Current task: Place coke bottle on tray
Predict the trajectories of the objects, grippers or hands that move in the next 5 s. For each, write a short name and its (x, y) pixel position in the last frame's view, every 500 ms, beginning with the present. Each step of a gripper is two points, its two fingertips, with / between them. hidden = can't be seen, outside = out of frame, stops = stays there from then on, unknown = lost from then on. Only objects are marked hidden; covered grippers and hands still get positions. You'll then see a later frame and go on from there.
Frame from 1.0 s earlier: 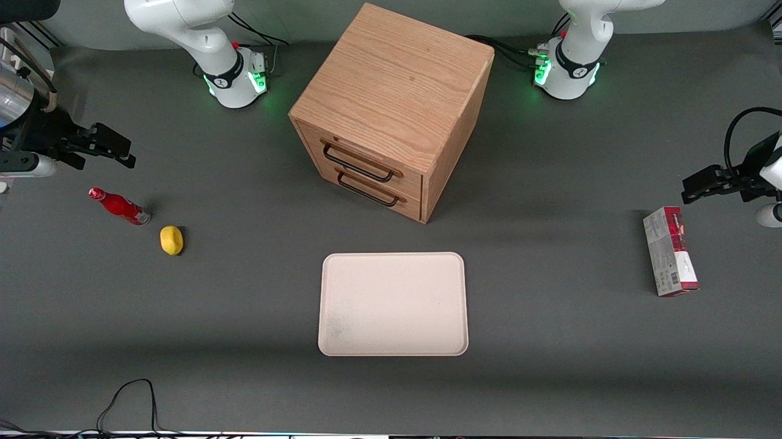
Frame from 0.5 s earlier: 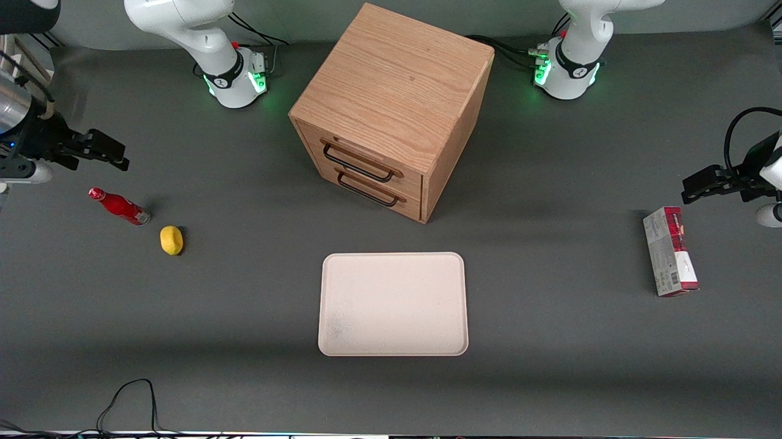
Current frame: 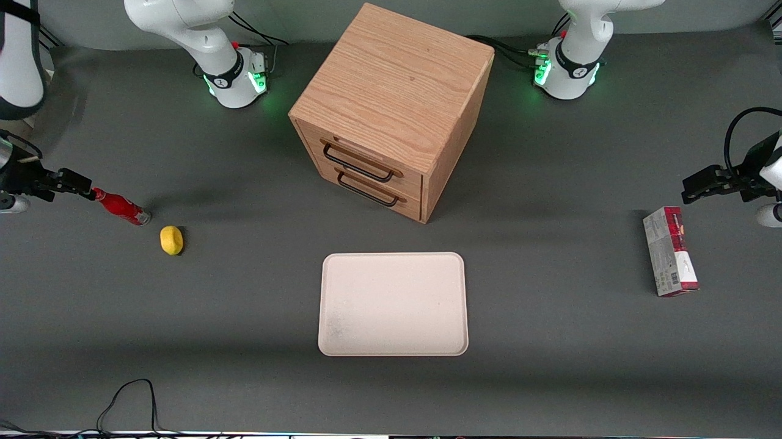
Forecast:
red coke bottle: (121, 207) (121, 207) (121, 207) (121, 207) (121, 207) (105, 219) (107, 233) (180, 249) (272, 267) (317, 317) (332, 324)
gripper: (55, 199)/(94, 198) (68, 201)/(104, 198) (82, 200)/(115, 197) (87, 200)/(119, 196) (101, 200)/(114, 199) (82, 209)/(95, 209) (67, 222)/(84, 224) (131, 226)/(149, 228) (253, 247)/(271, 250) (303, 307)/(319, 309) (318, 313)/(332, 313)

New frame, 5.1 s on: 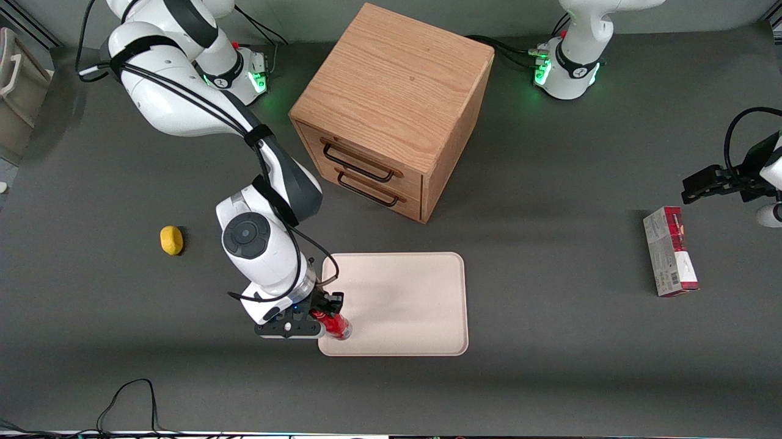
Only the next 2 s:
gripper: (318, 315)/(332, 315) (318, 317)/(337, 317) (294, 317)/(332, 316) (205, 271)/(249, 274) (104, 197)/(150, 201)

